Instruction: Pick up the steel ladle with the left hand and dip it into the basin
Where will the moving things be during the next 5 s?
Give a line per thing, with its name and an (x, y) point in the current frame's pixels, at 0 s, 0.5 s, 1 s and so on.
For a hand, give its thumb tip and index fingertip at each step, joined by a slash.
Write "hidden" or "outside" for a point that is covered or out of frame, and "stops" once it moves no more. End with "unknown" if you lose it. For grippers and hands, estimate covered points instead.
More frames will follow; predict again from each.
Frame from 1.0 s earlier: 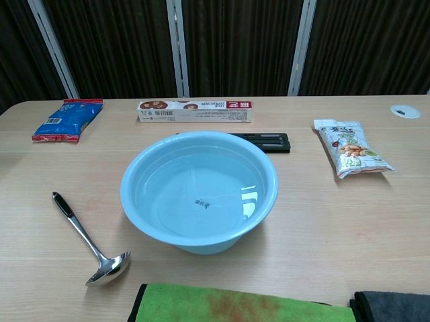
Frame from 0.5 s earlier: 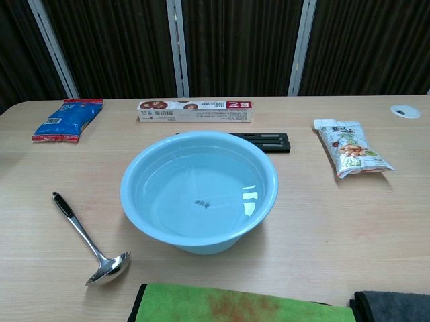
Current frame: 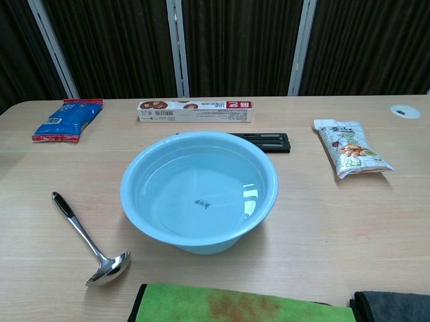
steel ladle with black handle: (93, 244) (93, 244) (93, 244) (93, 244) (93, 244) (93, 244) (94, 244) (95, 244) (93, 245) (76, 252) (83, 265)
left robot hand: outside (0, 219)/(0, 204) (26, 223)/(40, 208) (52, 227)/(63, 214) (69, 235)/(81, 222) (74, 235)/(86, 222) (78, 233)/(85, 224) (76, 232)/(79, 227) (64, 231)/(65, 229) (40, 234)/(42, 231) (44, 240)/(46, 235)

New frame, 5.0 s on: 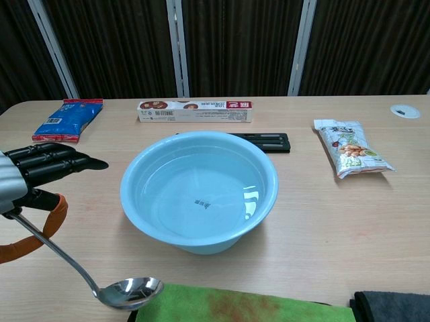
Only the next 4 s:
steel ladle with black handle: (83, 265) (119, 254) (154, 211) (161, 184) (158, 171) (164, 181) (169, 178) (172, 171) (165, 152)
left robot hand: (44, 240)/(46, 235) (80, 219)/(85, 214) (125, 173)/(130, 169) (136, 149)/(139, 146) (134, 142)/(138, 139) (143, 154)/(146, 151) (147, 158)/(150, 155) (150, 147)/(153, 143) (143, 124)/(146, 120)

